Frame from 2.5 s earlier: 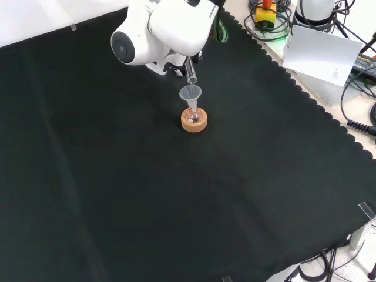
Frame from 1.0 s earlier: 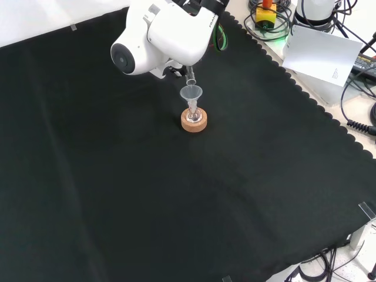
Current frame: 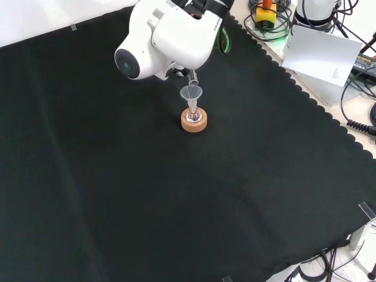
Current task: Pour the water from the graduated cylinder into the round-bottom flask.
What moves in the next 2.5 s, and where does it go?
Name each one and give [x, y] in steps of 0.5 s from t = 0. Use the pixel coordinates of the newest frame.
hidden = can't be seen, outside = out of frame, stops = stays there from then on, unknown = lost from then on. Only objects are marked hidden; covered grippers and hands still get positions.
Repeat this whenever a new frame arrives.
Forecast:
clear graduated cylinder: [190, 68] [191, 67] [193, 66] [193, 65] [190, 62] [187, 59]

